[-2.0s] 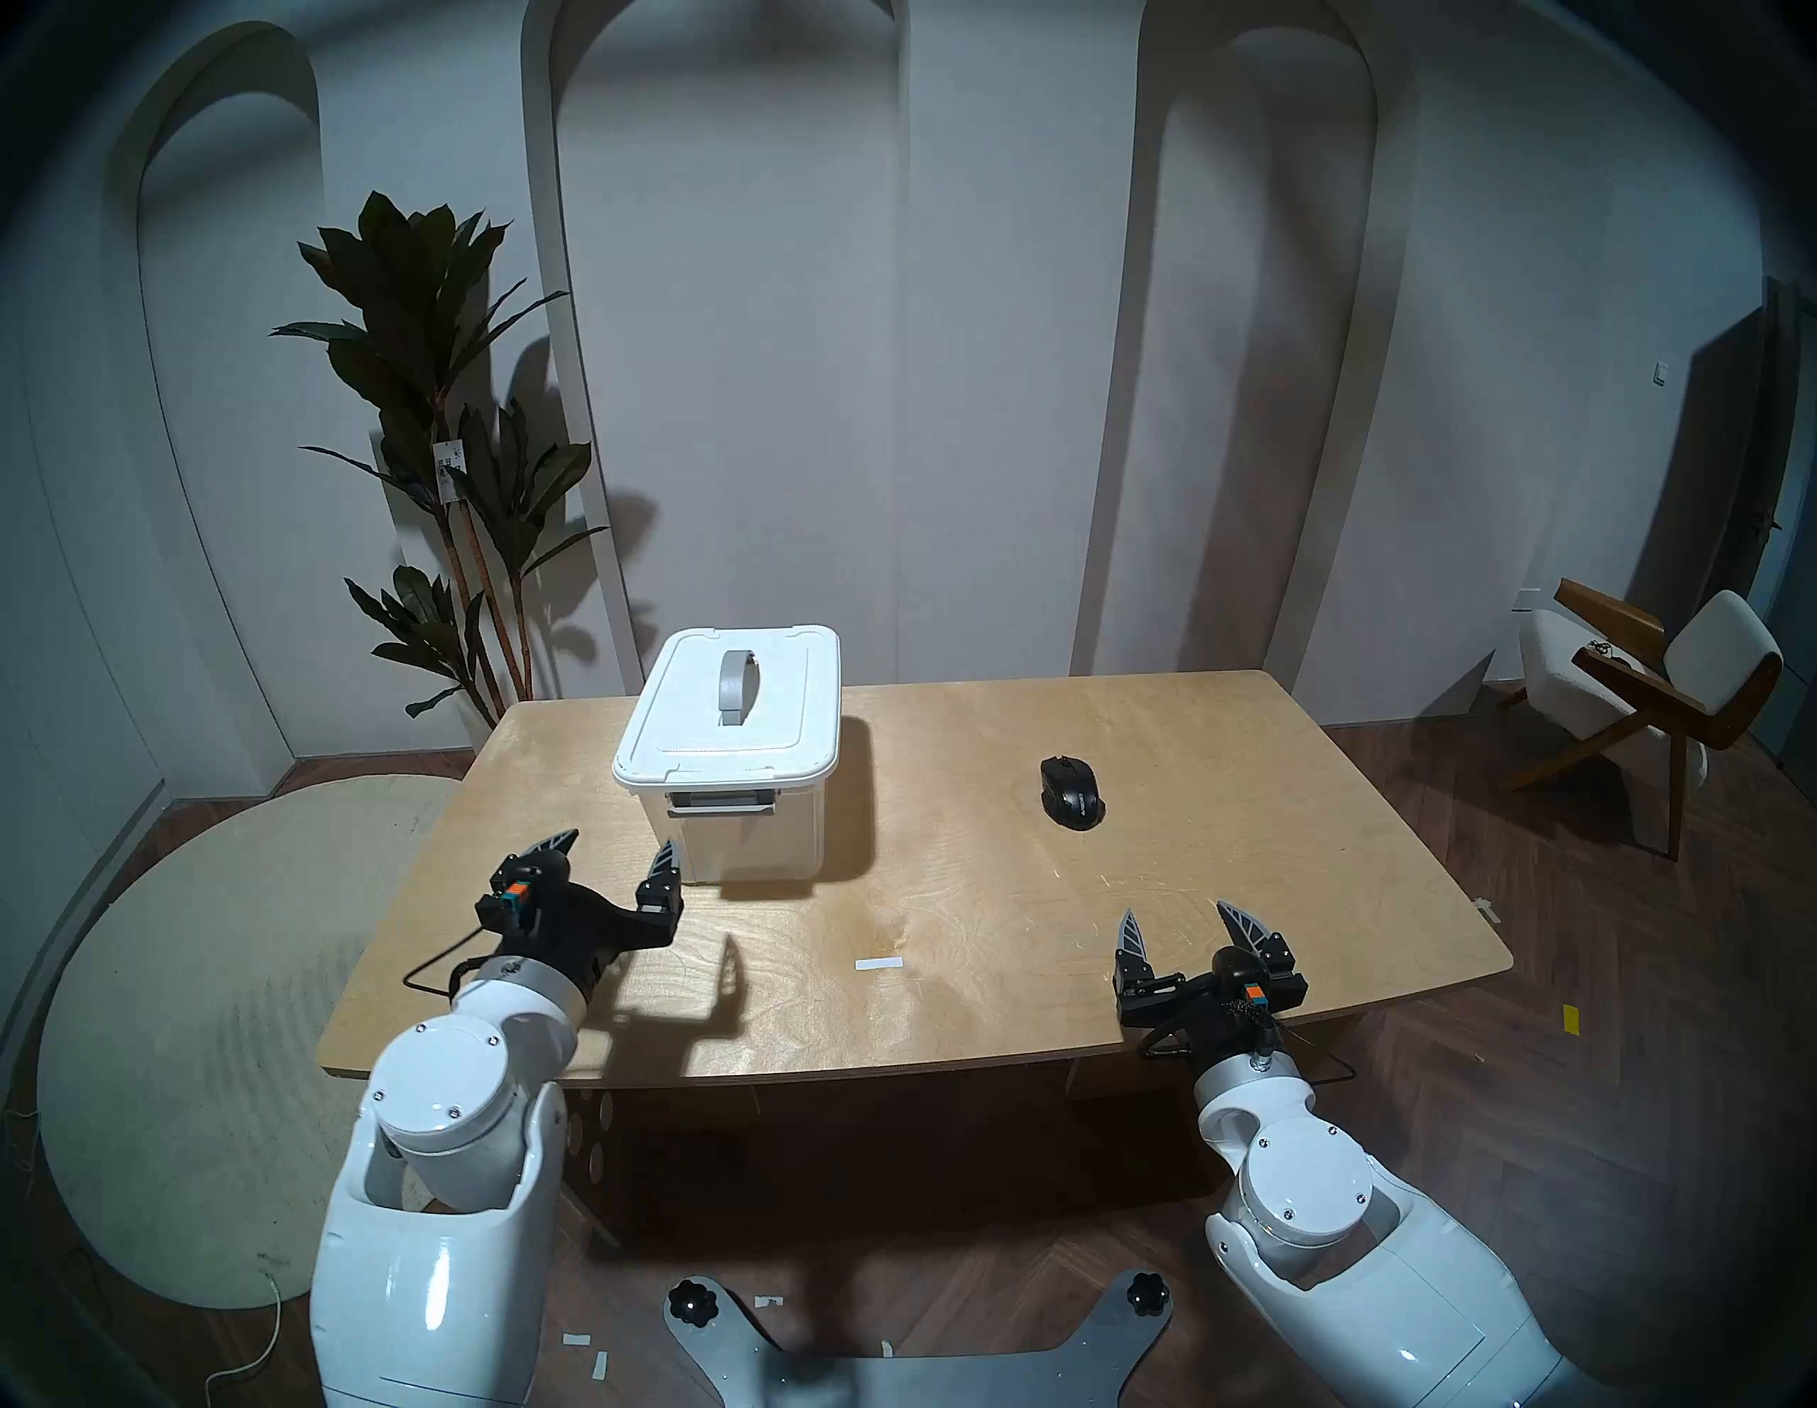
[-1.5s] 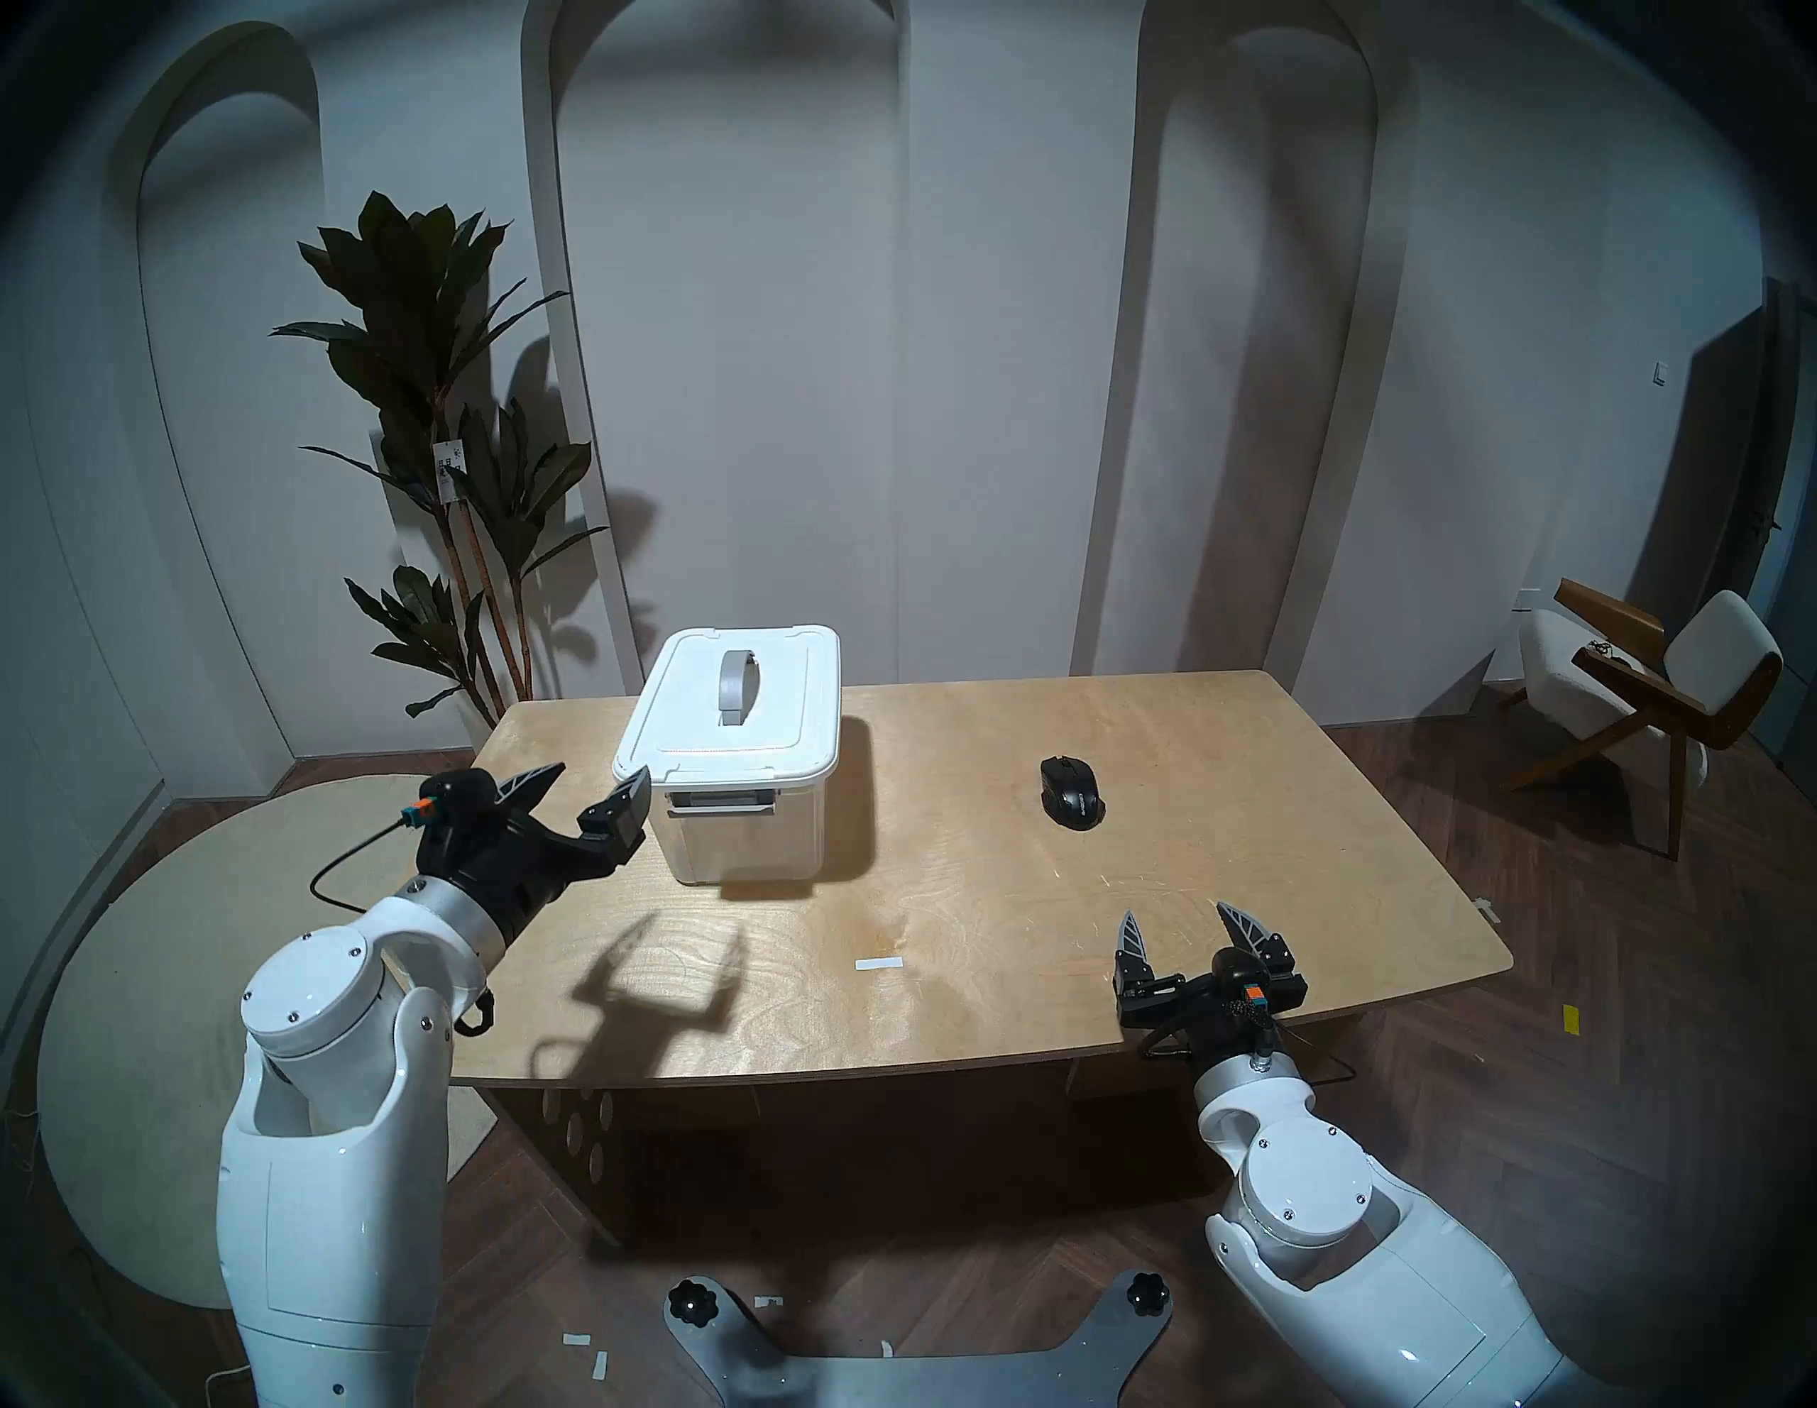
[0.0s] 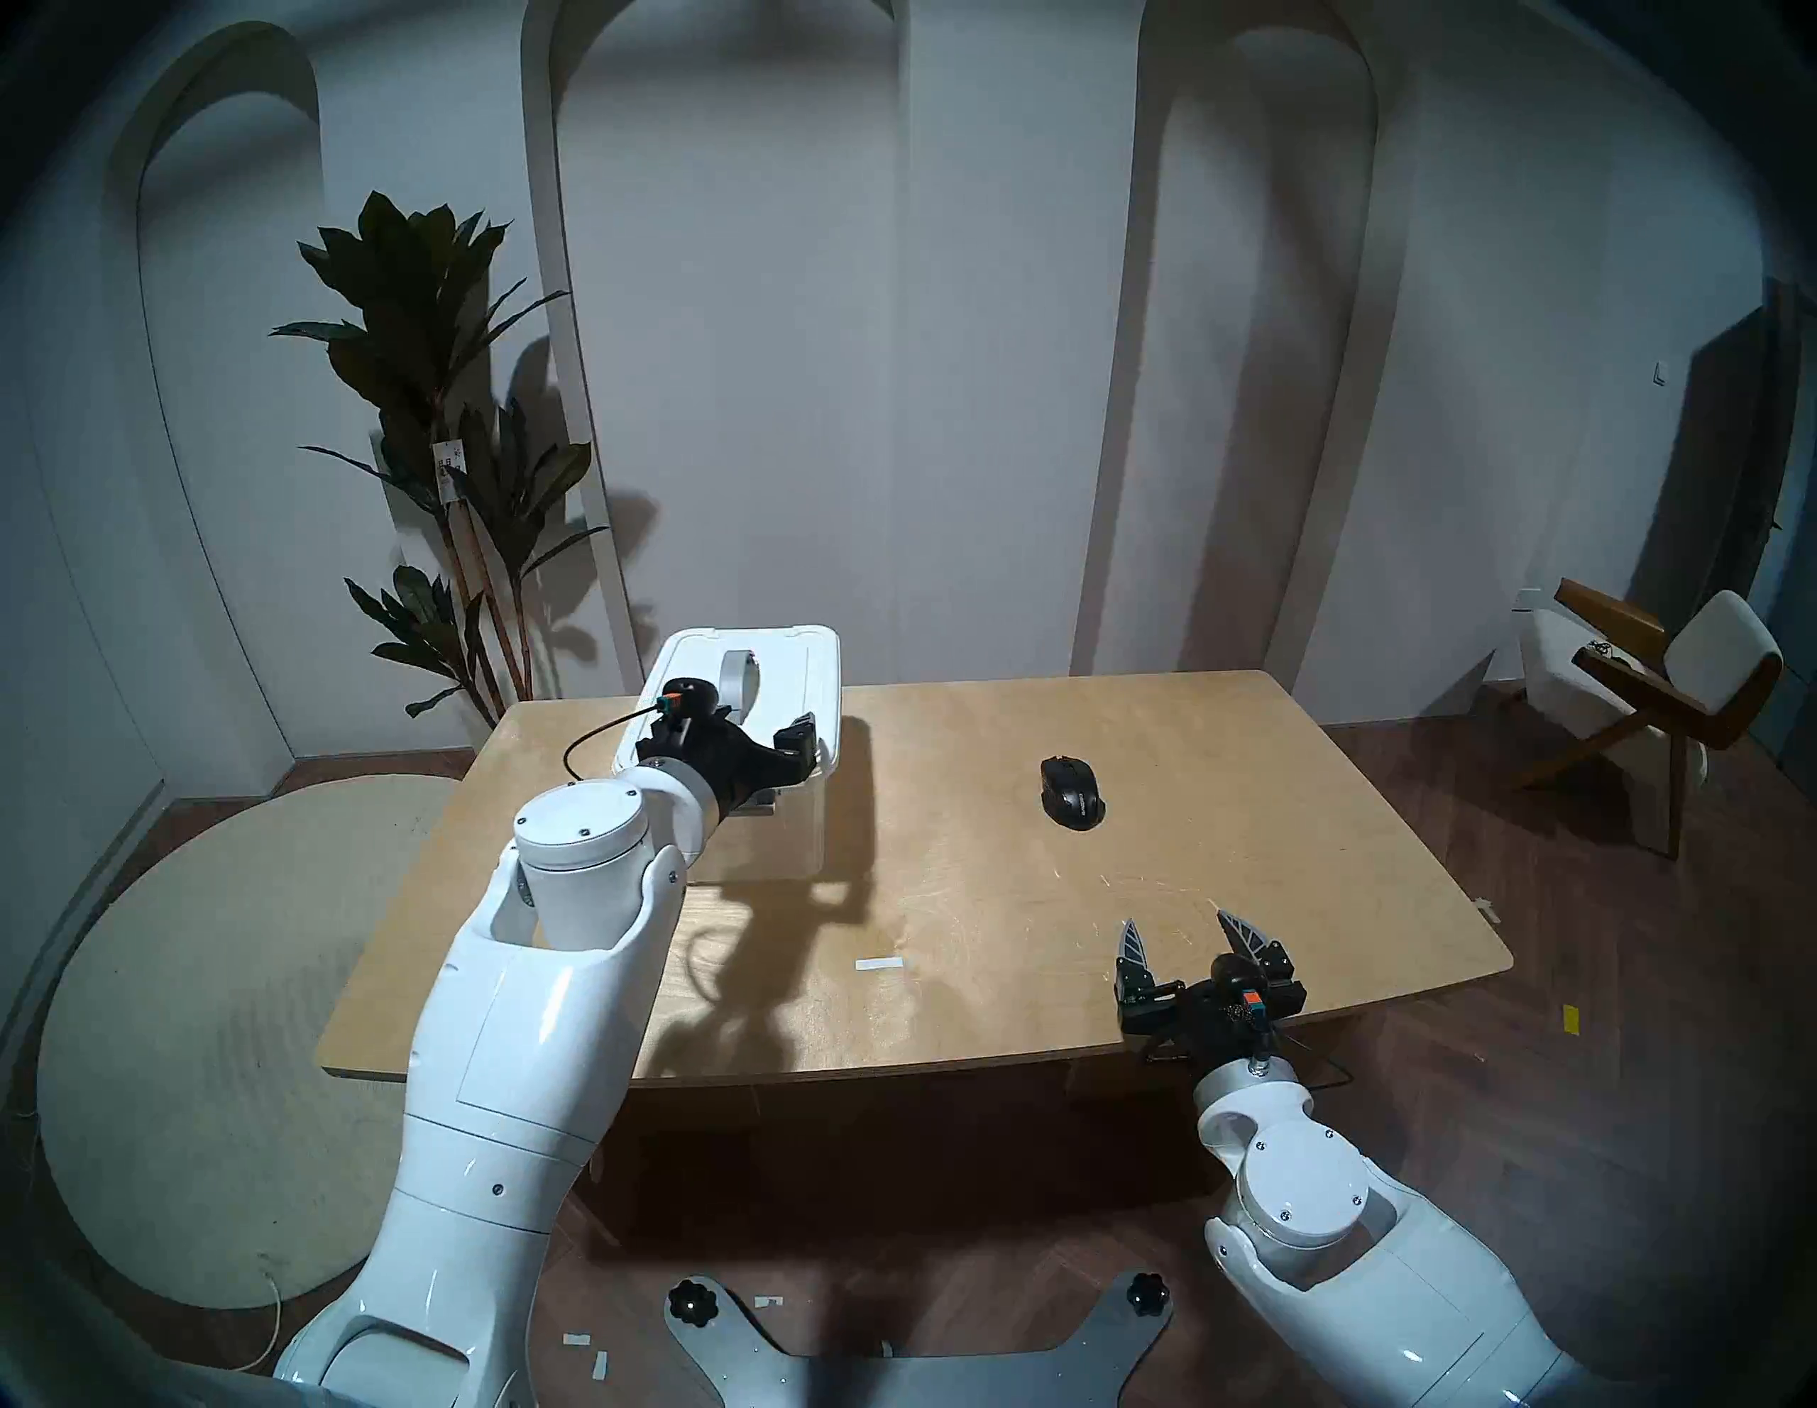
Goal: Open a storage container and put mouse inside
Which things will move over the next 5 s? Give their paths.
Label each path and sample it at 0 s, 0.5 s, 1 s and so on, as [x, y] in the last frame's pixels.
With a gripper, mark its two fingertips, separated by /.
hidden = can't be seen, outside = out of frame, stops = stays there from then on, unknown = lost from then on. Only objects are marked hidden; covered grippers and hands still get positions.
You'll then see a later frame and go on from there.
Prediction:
white lid with grey handle: [732, 704] [728, 704] [724, 704] [724, 703] [724, 702] [719, 699] [703, 687] [671, 644] [639, 602] [511, 633] [391, 695]
robot's left gripper: [720, 711]/[797, 718] [744, 710]/[819, 714] [742, 666]/[818, 663] [696, 620]/[773, 633] [656, 632]/[731, 654] [658, 654]/[728, 671] [683, 664]/[724, 670] [731, 609]/[752, 614] [626, 569]/[649, 574] [422, 530]/[450, 537] [338, 669]/[365, 676]

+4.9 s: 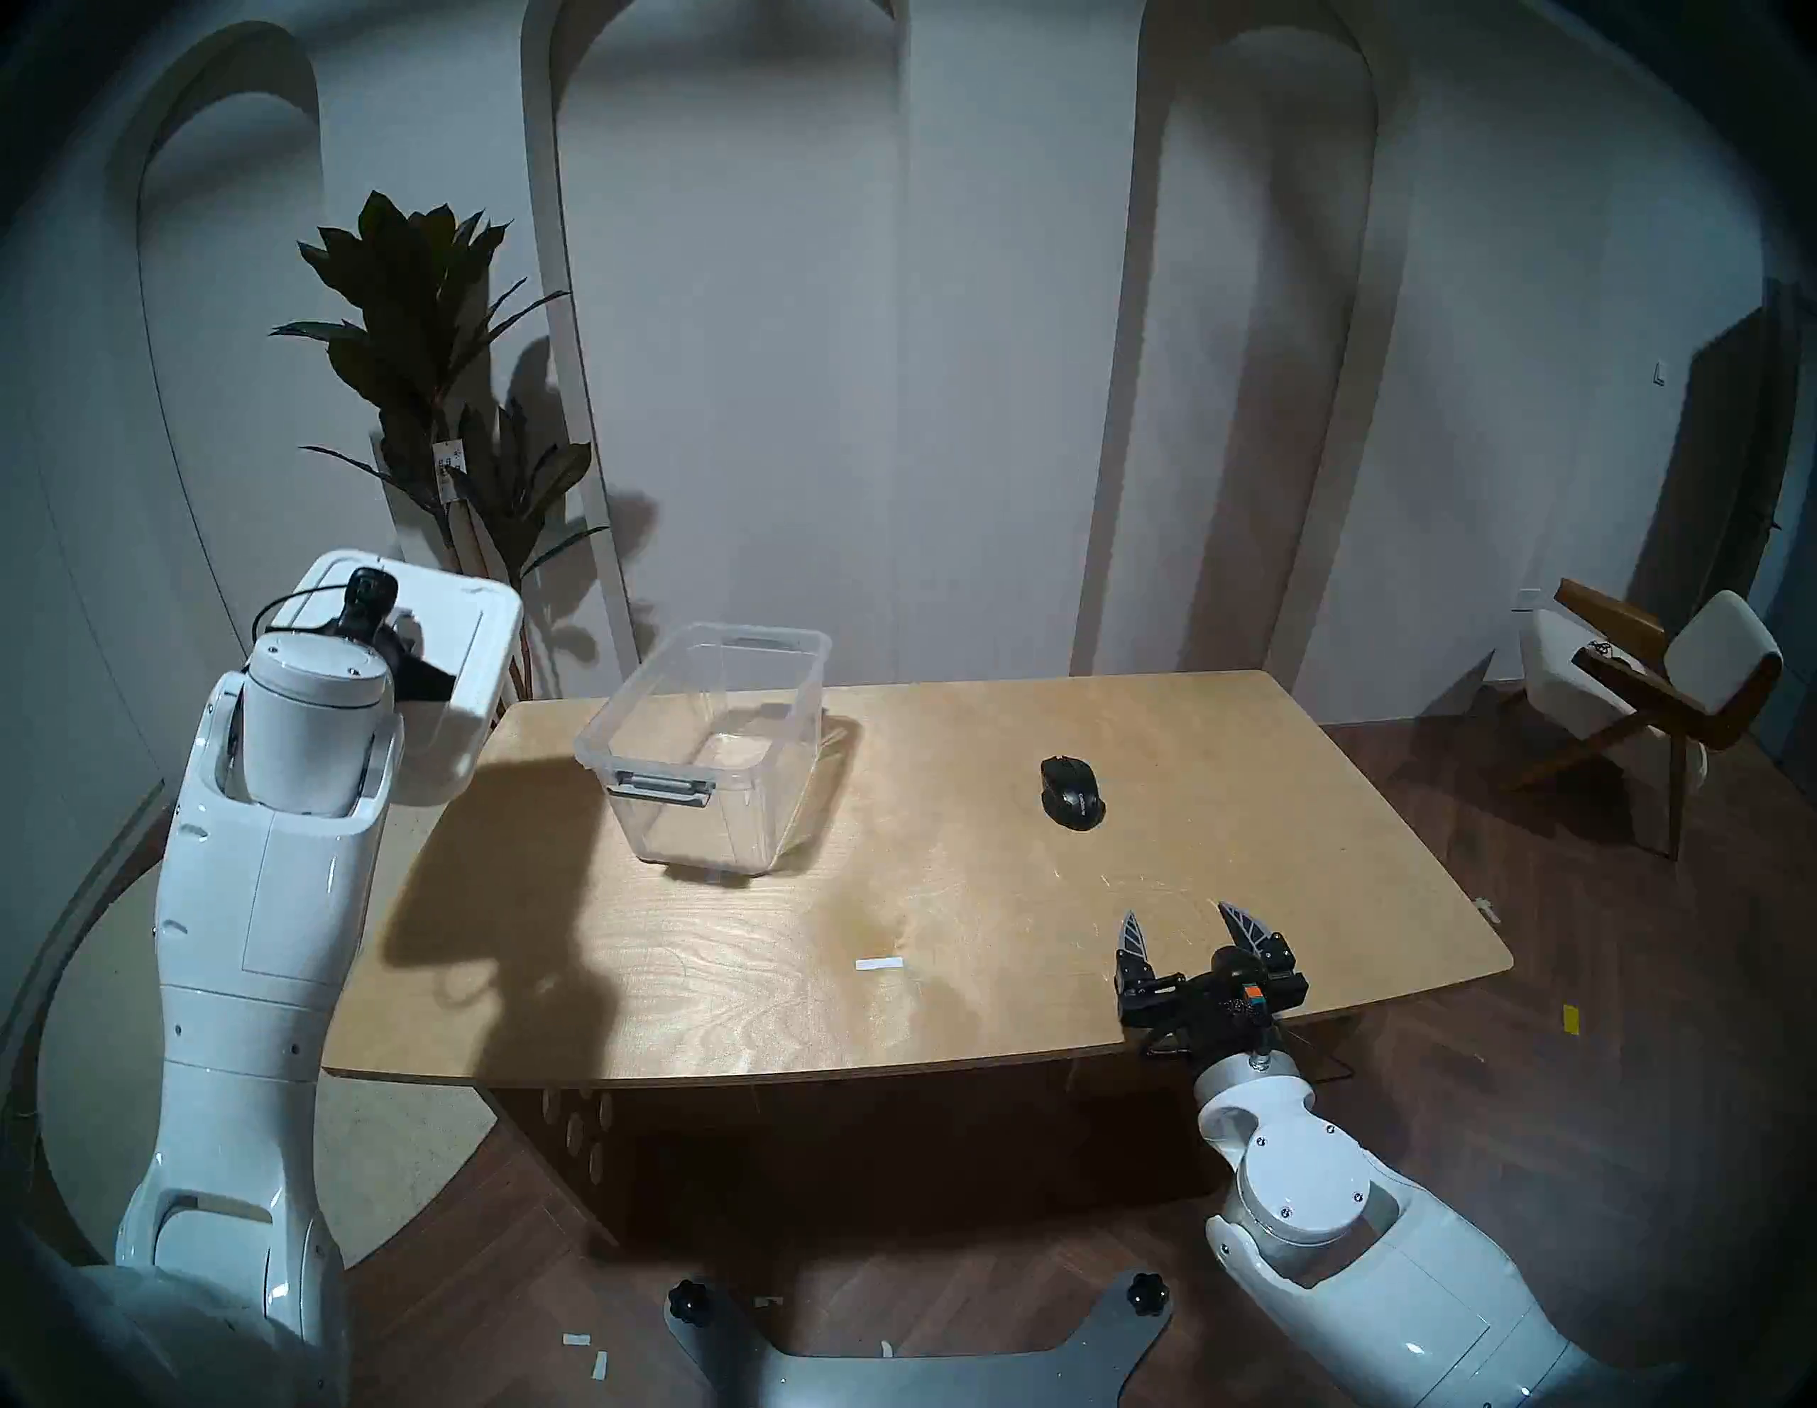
white lid with grey handle: [389, 673] [400, 784] [452, 845] [495, 857] [535, 857] [567, 840] [600, 825] [592, 814] [592, 825] stops
clear plastic storage container: [713, 747] [713, 747] [713, 747] [727, 745] [745, 742] [755, 741] [780, 739] stops
robot's left gripper: [350, 632]/[378, 640] [375, 751]/[402, 757] [432, 827]/[456, 832] [485, 808]/[509, 813] [535, 811]/[558, 816] [550, 814]/[572, 819] [587, 791]/[608, 796] [566, 793]/[586, 798] [559, 805]/[625, 809] [517, 738]/[587, 744] [537, 681]/[611, 684]

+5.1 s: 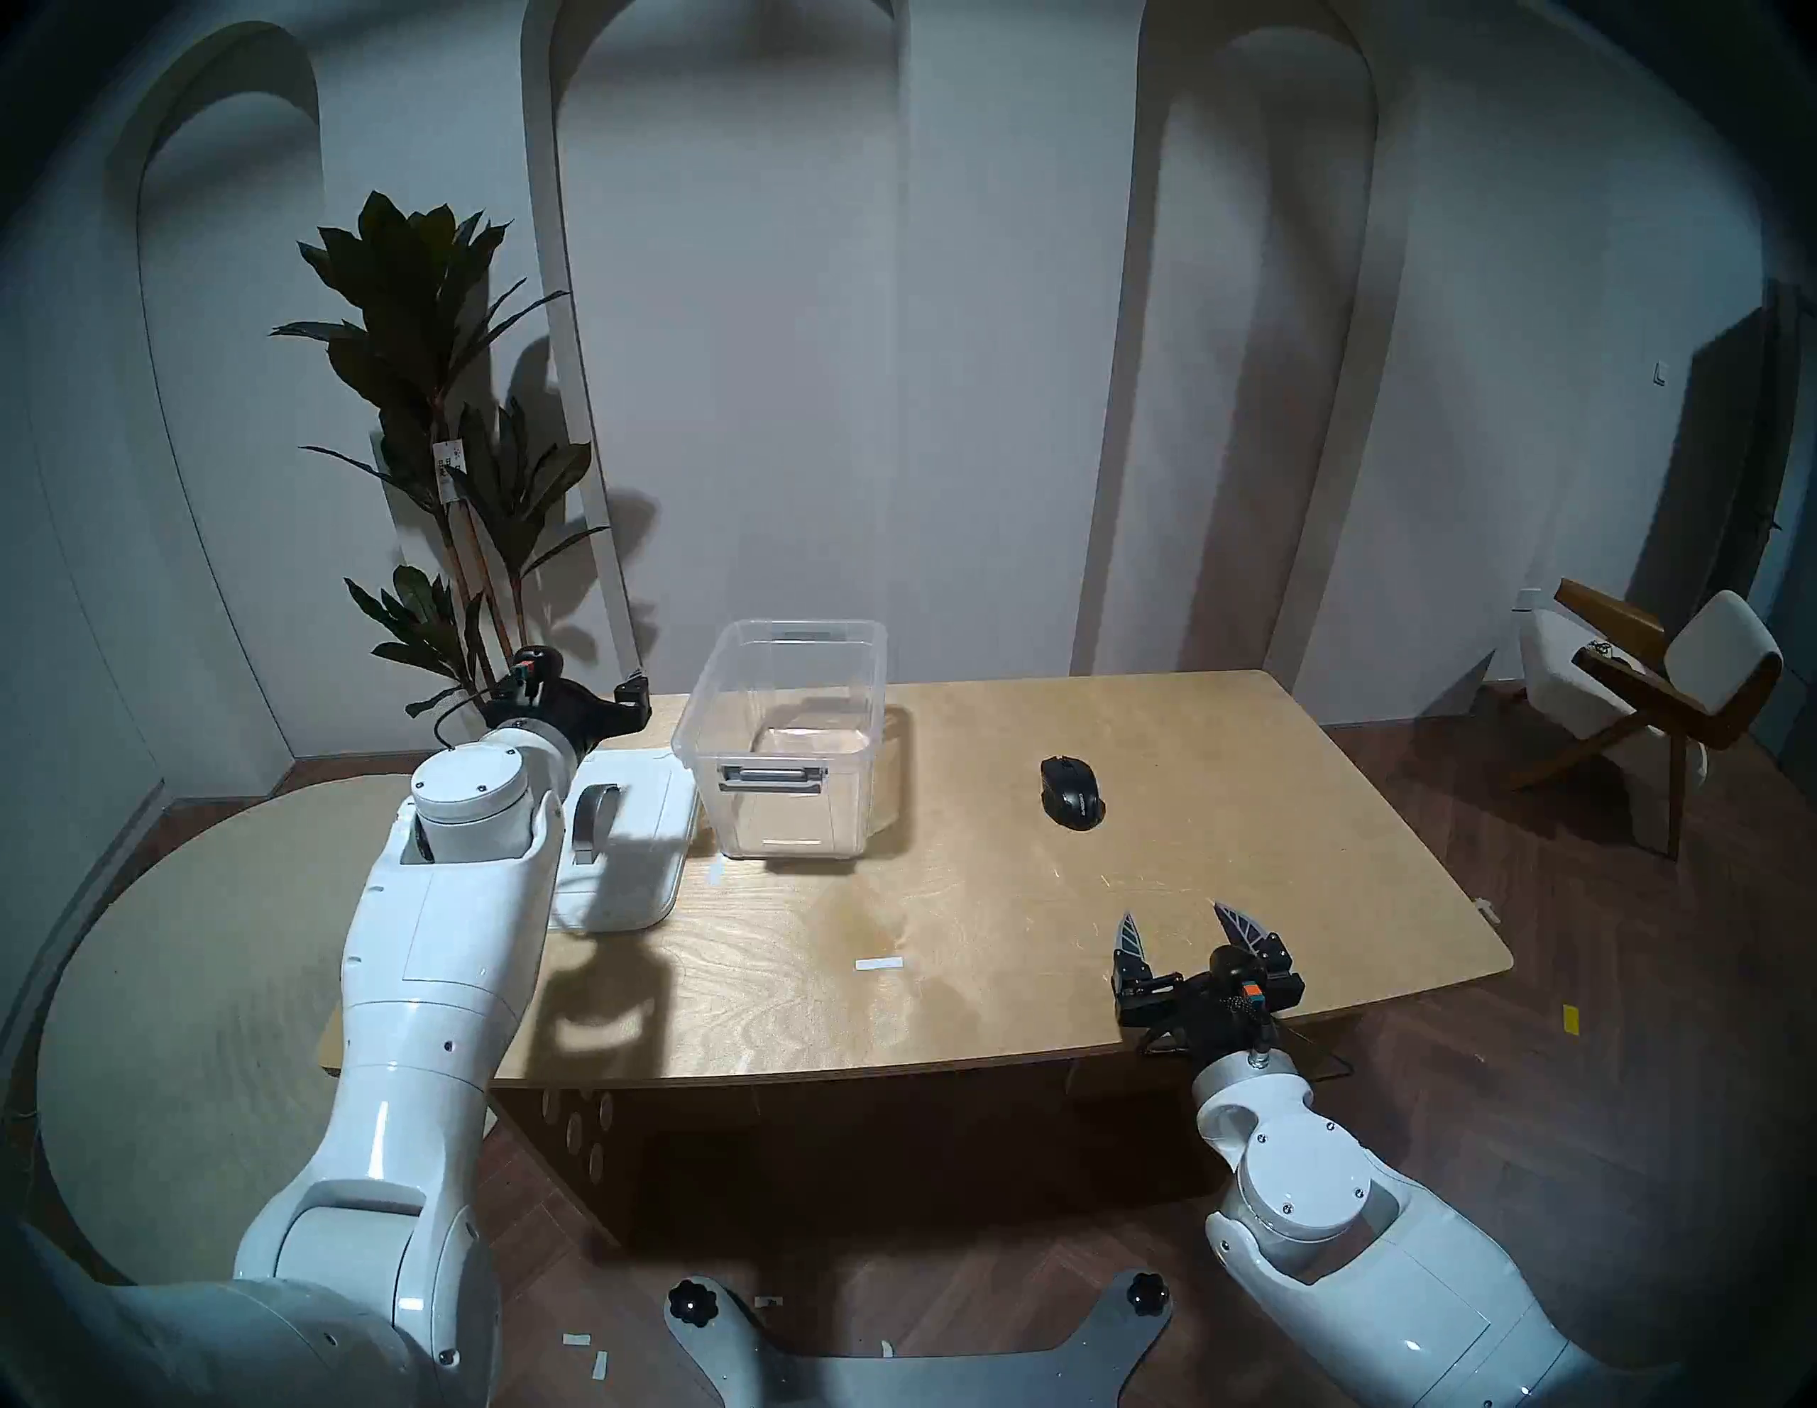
robot's left gripper: [547, 670]/[622, 672] [522, 645]/[604, 645] [509, 655]/[597, 656] [505, 672]/[594, 674] stops
robot's right gripper: [1202, 902]/[1118, 911] [1168, 904]/[1088, 918] [1156, 860]/[1078, 869] [1137, 837]/[1063, 850] [1141, 831]/[1069, 839] [1114, 827]/[1045, 833] [1104, 821]/[1038, 823] [1093, 808]/[1030, 814] [1104, 797]/[1040, 803] stops

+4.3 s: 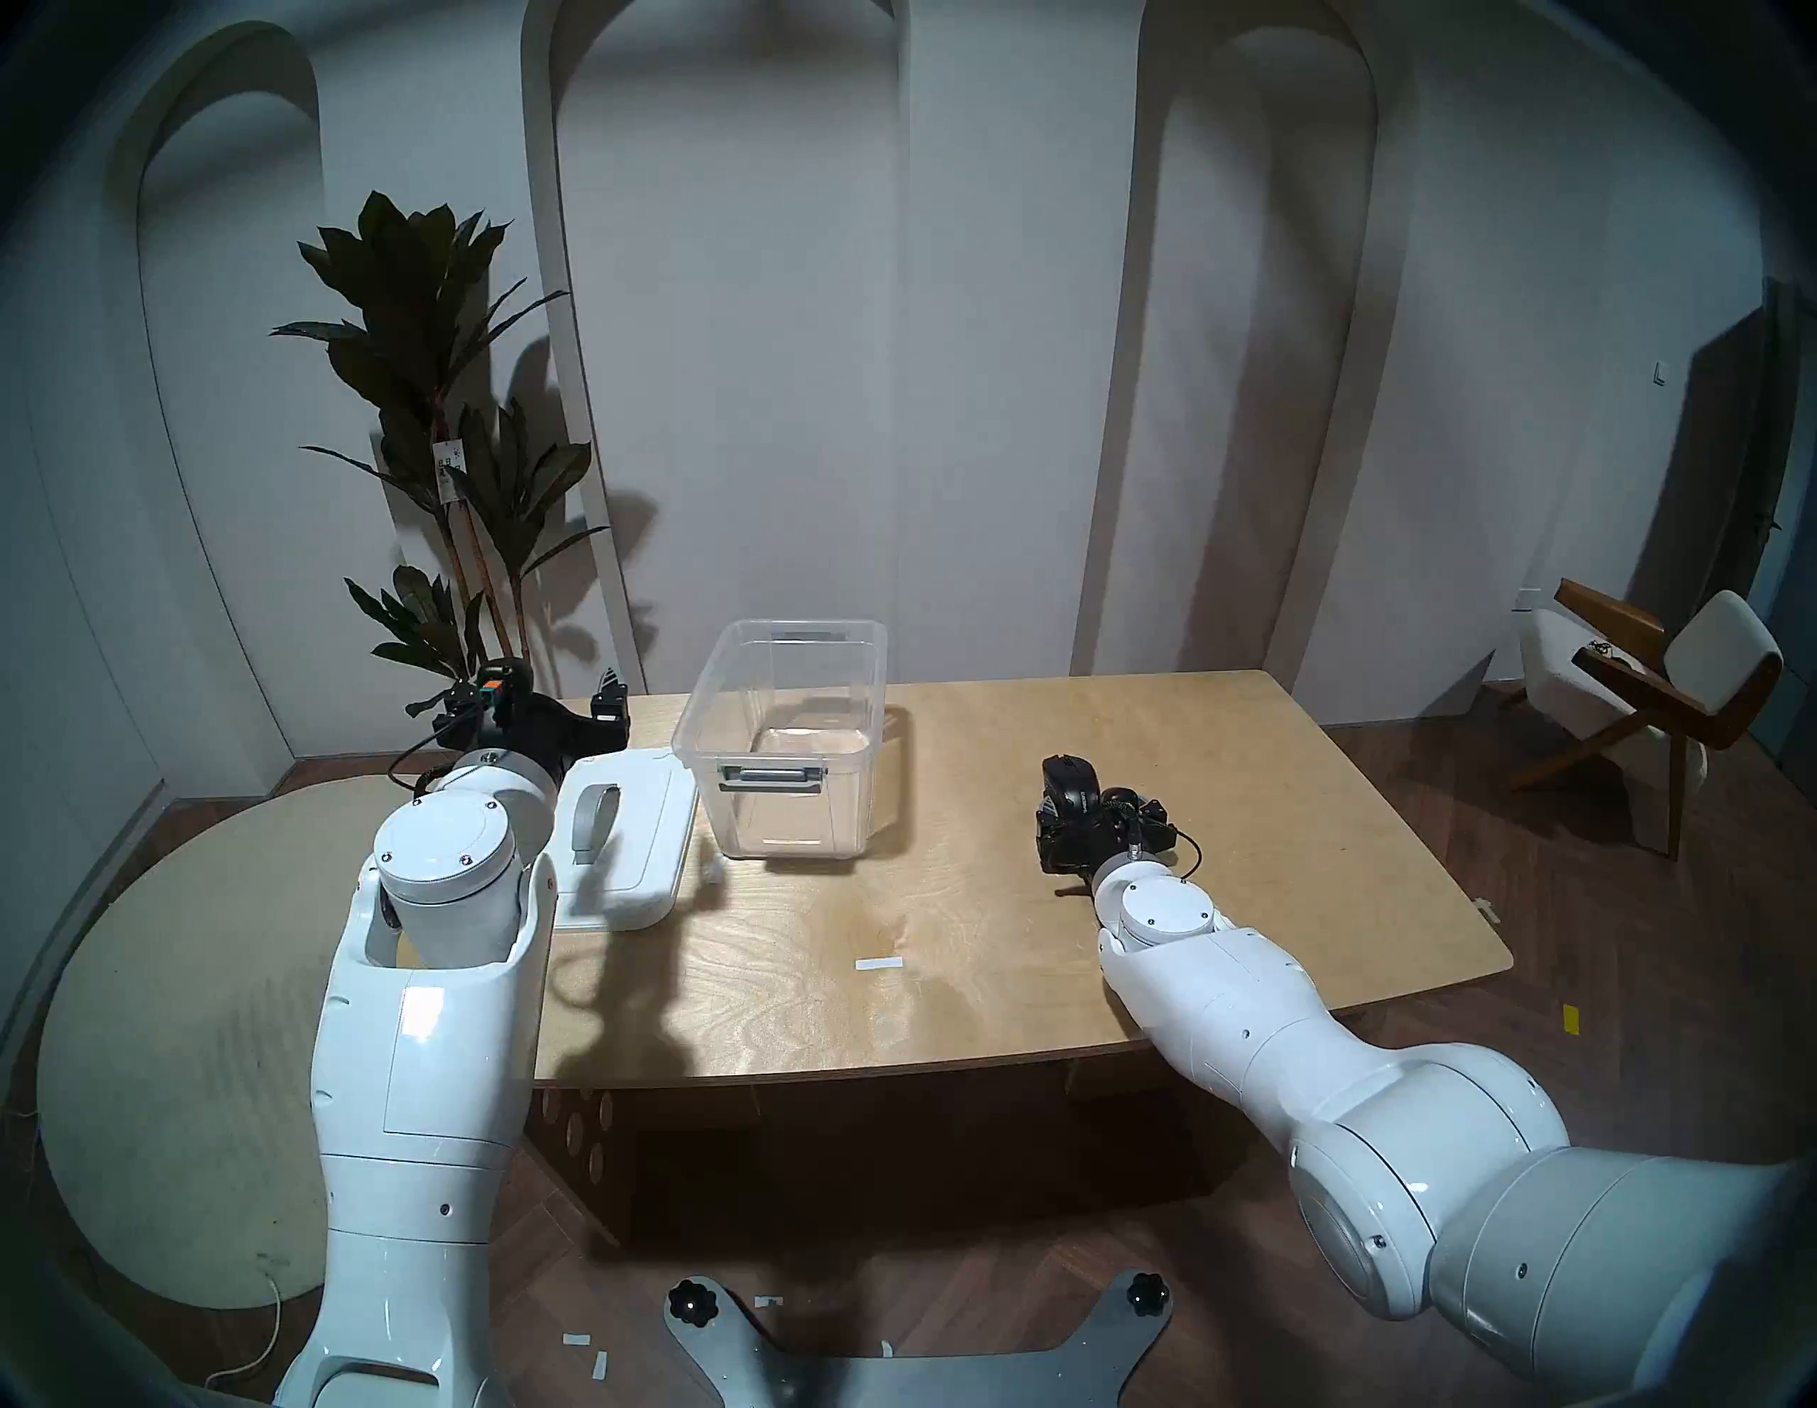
black computer mouse: [1070, 792] [1069, 789] [1068, 787] [1064, 745] [1059, 693] [1042, 588] [971, 514] [899, 566] [826, 619] [828, 773] [829, 803]
robot's right gripper: [1101, 791]/[1038, 798] [1098, 787]/[1035, 792] [1080, 785]/[1043, 787] [1078, 773]/[1048, 776] [1065, 699]/[1034, 700] [1049, 597]/[1016, 593] [978, 523]/[944, 519] [894, 533]/[861, 530] [836, 626]/[807, 622] [851, 631]/[783, 627] [935, 573]/[861, 582]

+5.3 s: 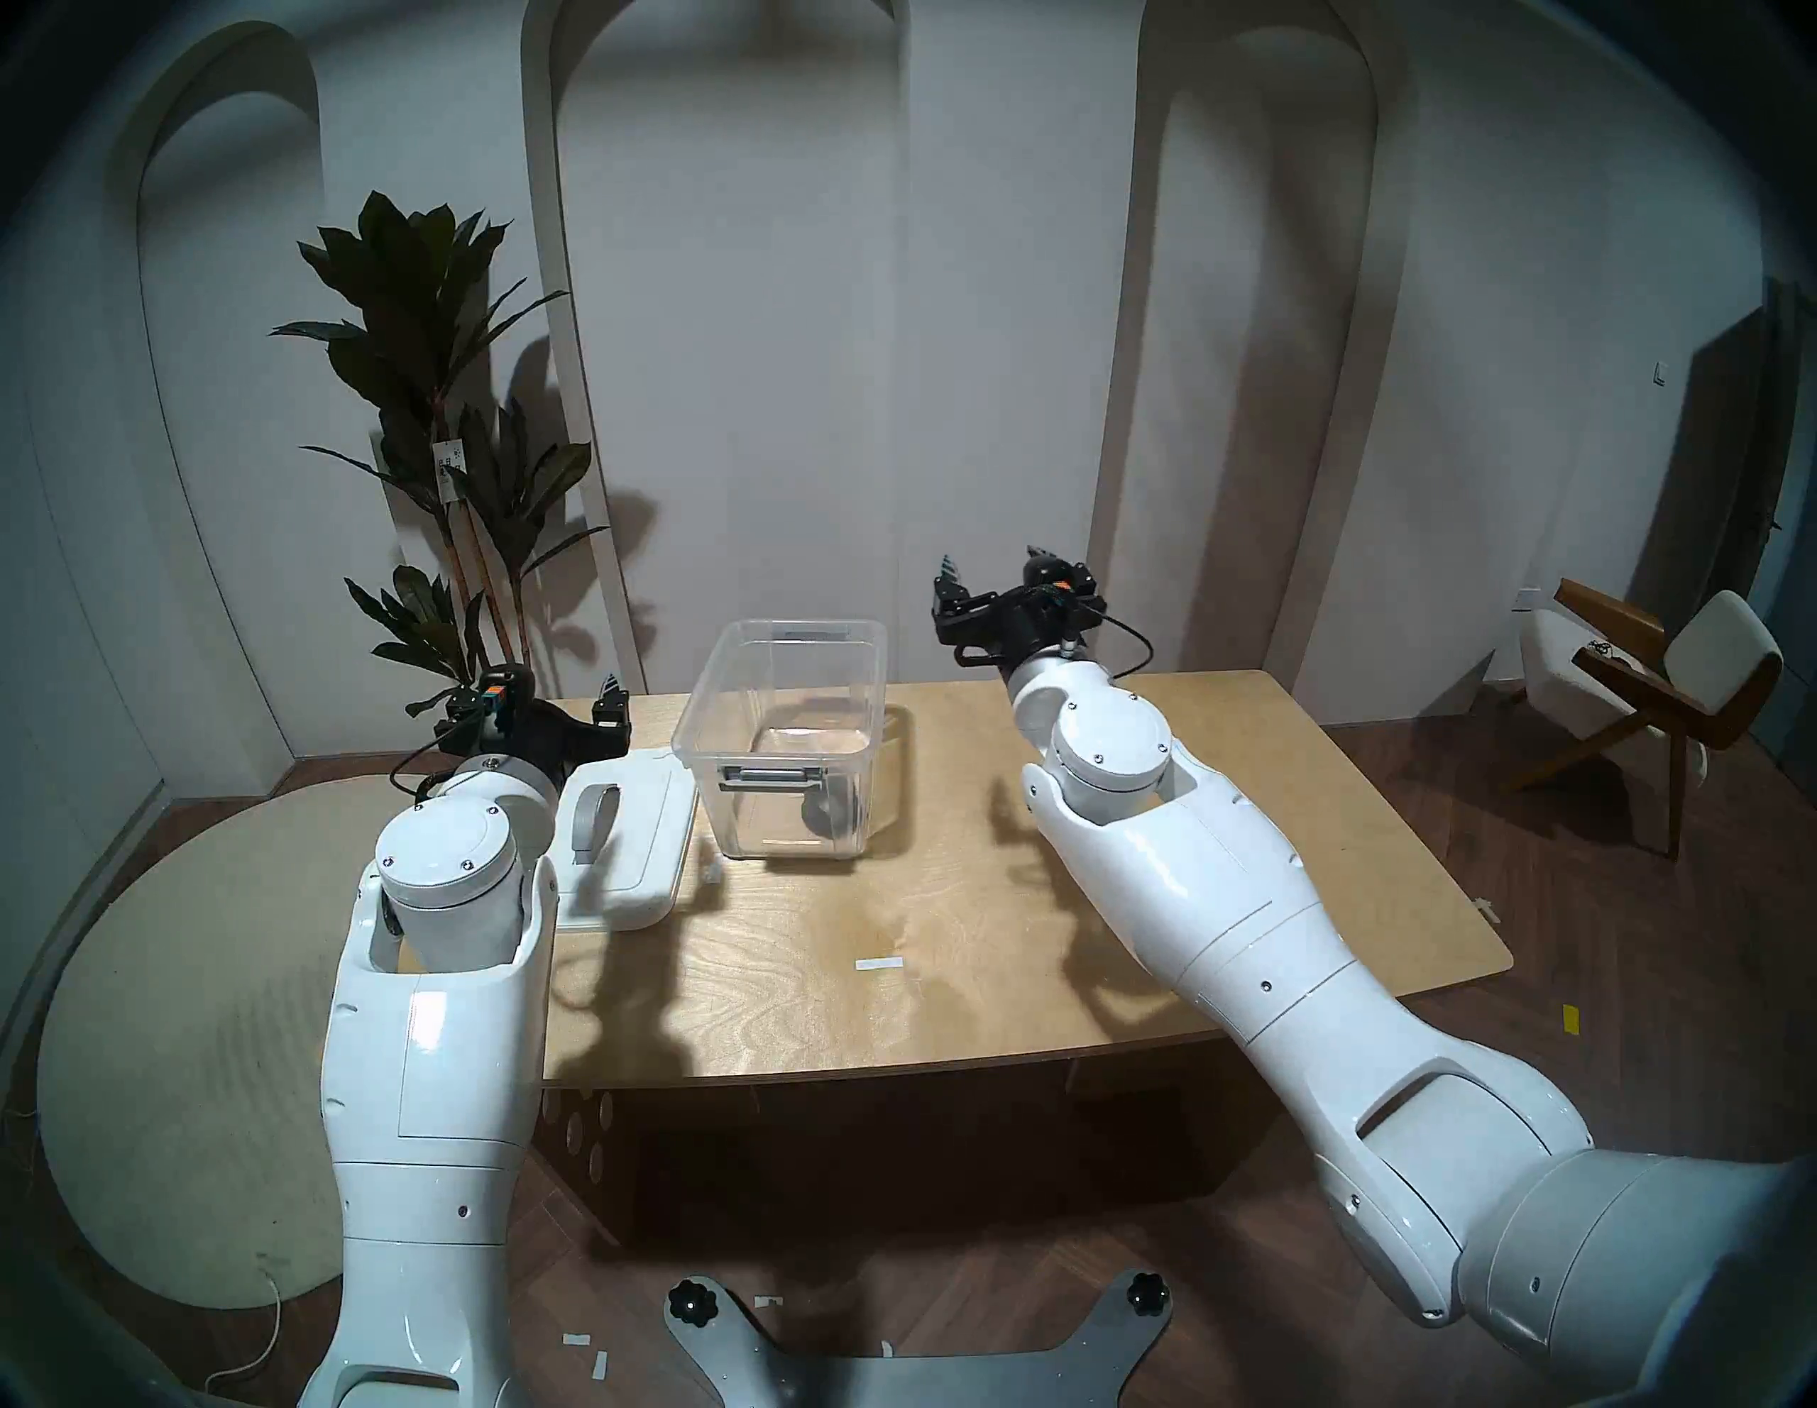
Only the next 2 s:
robot's right gripper: [1011, 546]/[933, 553] [1097, 543]/[1015, 544] [1129, 598]/[1049, 594] [1122, 630]/[1043, 632] [1112, 626]/[1033, 630]

